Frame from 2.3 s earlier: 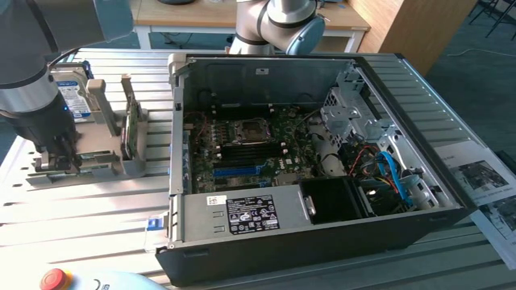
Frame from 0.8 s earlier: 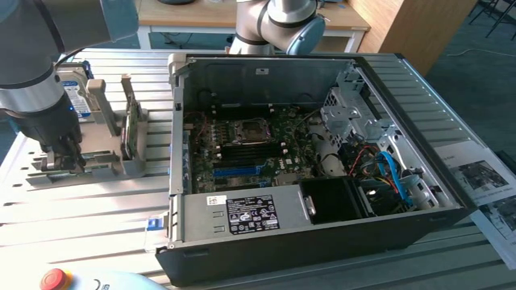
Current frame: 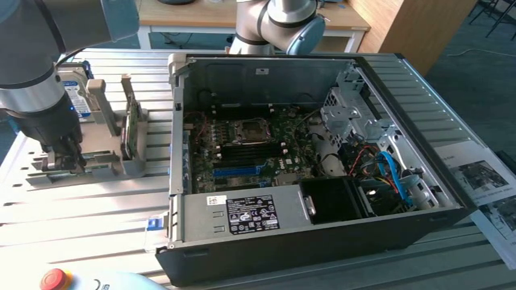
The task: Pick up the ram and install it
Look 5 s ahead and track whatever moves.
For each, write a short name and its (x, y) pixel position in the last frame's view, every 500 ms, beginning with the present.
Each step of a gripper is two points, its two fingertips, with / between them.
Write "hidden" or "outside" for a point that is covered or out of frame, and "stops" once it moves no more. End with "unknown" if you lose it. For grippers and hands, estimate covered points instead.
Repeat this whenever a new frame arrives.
green RAM stick: (70, 172) (70, 172) (70, 172) (70, 172) (70, 172) (70, 172) (70, 172) (69, 171) (67, 168) (65, 165) (63, 161)
gripper: (80, 166)/(79, 171) (80, 166)/(79, 171) (80, 166)/(79, 171) (80, 166)/(79, 171) (80, 168)/(80, 169) (80, 168)/(80, 169) (80, 168)/(80, 169) (79, 167)/(79, 168) (77, 164)/(77, 165) (75, 161)/(75, 161) (72, 157)/(72, 158)

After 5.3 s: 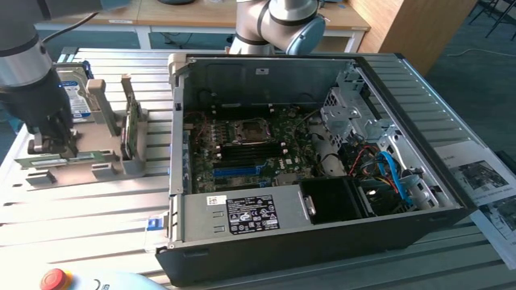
green RAM stick: (61, 159) (57, 155) (54, 151) (50, 147) (45, 140) (40, 134) (36, 127) (31, 121) (26, 115) (21, 109) (16, 104)
gripper: (71, 155)/(71, 156) (69, 152)/(69, 152) (66, 148)/(66, 149) (63, 143)/(63, 144) (59, 138)/(59, 138) (55, 131)/(54, 132) (50, 125)/(50, 125) (45, 118)/(45, 118) (40, 111)/(40, 111) (35, 103)/(35, 104) (31, 99)/(31, 99)

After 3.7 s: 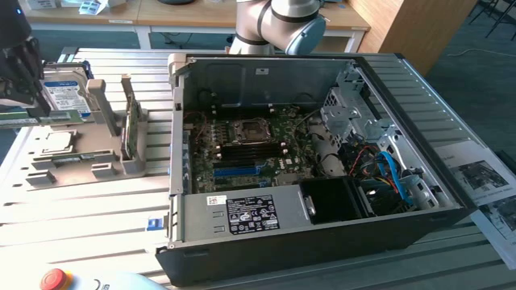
green RAM stick: (29, 118) (24, 113) (19, 107) (14, 101) (13, 100) (10, 96) (9, 94) (9, 94) (16, 95) (24, 95) (33, 96)
gripper: (43, 115)/(43, 116) (38, 108)/(38, 108) (33, 101)/(33, 102) (31, 99)/(31, 99) (31, 98)/(30, 98) (28, 93)/(27, 94) (26, 91)/(26, 92) (27, 91)/(26, 92) (30, 92)/(30, 92) (37, 92)/(37, 93) (48, 93)/(48, 93)

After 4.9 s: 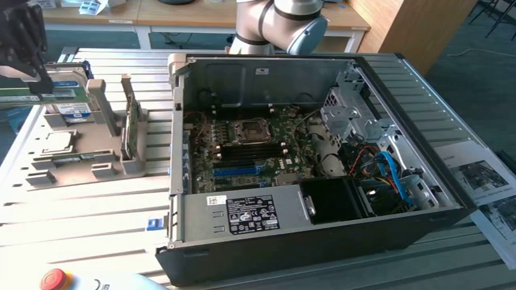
green RAM stick: (31, 96) (41, 96) (51, 96) (61, 96) (71, 97) (82, 97) (93, 97) (104, 97) (115, 97) (125, 97) (126, 97)
gripper: (46, 92)/(45, 93) (58, 93)/(57, 93) (67, 93)/(67, 94) (76, 93)/(76, 94) (87, 93)/(87, 94) (97, 93)/(97, 94) (108, 93)/(108, 94) (118, 93)/(118, 94) (129, 93)/(129, 94) (139, 93)/(139, 94) (142, 93)/(142, 94)

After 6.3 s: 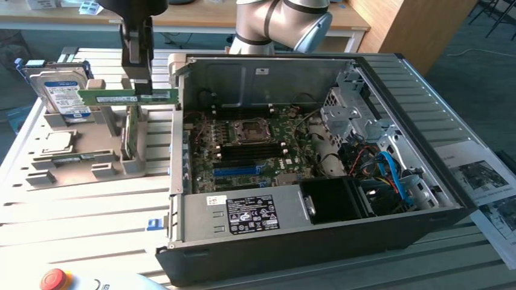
green RAM stick: (128, 97) (129, 97) (135, 97) (143, 97) (151, 98) (158, 98) (165, 98) (172, 98) (177, 98) (180, 98) (183, 98)
gripper: (142, 93)/(142, 94) (143, 93)/(143, 94) (148, 93)/(148, 93) (156, 93)/(156, 93) (167, 93)/(167, 94) (178, 94)/(178, 94) (187, 94)/(187, 95) (187, 94)/(187, 95) (188, 94)/(188, 95) (188, 94)/(188, 95) (194, 94)/(194, 94)

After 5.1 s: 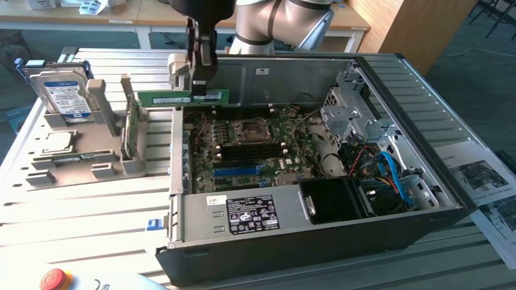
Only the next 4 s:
green RAM stick: (184, 98) (194, 98) (206, 98) (218, 98) (230, 98) (242, 98) (248, 98) stops
gripper: (196, 94)/(196, 94) (207, 94)/(207, 94) (219, 93)/(219, 94) (231, 93)/(232, 94) (244, 93)/(244, 94) (256, 93)/(256, 94) (261, 93)/(262, 94) stops

